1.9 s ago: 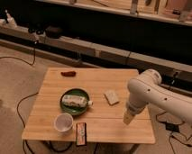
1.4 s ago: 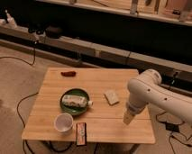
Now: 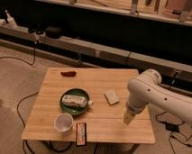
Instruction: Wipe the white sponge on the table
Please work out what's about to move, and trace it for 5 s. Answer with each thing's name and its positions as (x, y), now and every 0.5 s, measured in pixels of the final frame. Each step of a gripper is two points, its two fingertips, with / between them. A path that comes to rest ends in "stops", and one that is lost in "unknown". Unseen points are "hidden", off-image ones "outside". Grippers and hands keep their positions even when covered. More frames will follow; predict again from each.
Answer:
robot's right gripper: (137, 112)/(128, 126) (133, 101)/(126, 115) (132, 93)/(125, 108) (130, 95)/(123, 109) (127, 93)/(121, 106) (123, 93)/(117, 104) (119, 91)/(113, 101) (116, 91)/(110, 100) (117, 94)/(110, 102) (110, 97)/(108, 99) (111, 98)/(111, 98)

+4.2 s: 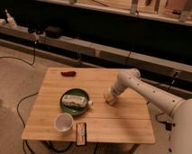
white sponge: (111, 98) (113, 98) (116, 98) (119, 97) (123, 96) (117, 90) (105, 89) (101, 96) (106, 104) (107, 105) (111, 109)
robot's right gripper: (114, 95)/(109, 102) (110, 98)/(109, 98) (114, 99)/(113, 100) (122, 101)/(121, 102) (124, 99)/(124, 100) (117, 93)/(117, 93) (107, 92)/(106, 93) (103, 101)/(103, 102) (107, 107)/(107, 108) (108, 108)/(108, 109) (113, 112)/(112, 113)

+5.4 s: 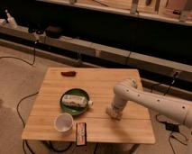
white sponge: (114, 112) (124, 114) (132, 111) (132, 102) (125, 95) (113, 94) (105, 96) (102, 105) (110, 112) (118, 117) (126, 114)
robot's right gripper: (116, 116)/(116, 117) (126, 117)/(125, 118) (133, 115)/(133, 115) (133, 106)/(132, 107) (126, 98)/(125, 99) (112, 95)/(112, 96) (106, 100)/(106, 101) (104, 108)/(104, 109) (108, 117)/(108, 118) (121, 122)/(120, 123) (130, 120)/(129, 121)

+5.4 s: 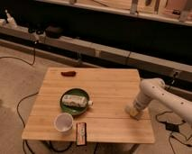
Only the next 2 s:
white sponge: (133, 112) (133, 102) (126, 95) (113, 96) (105, 102)
robot's right gripper: (135, 115)/(135, 116) (135, 106)/(134, 106) (127, 98)/(126, 99) (115, 98)/(114, 99) (105, 106)/(105, 107)

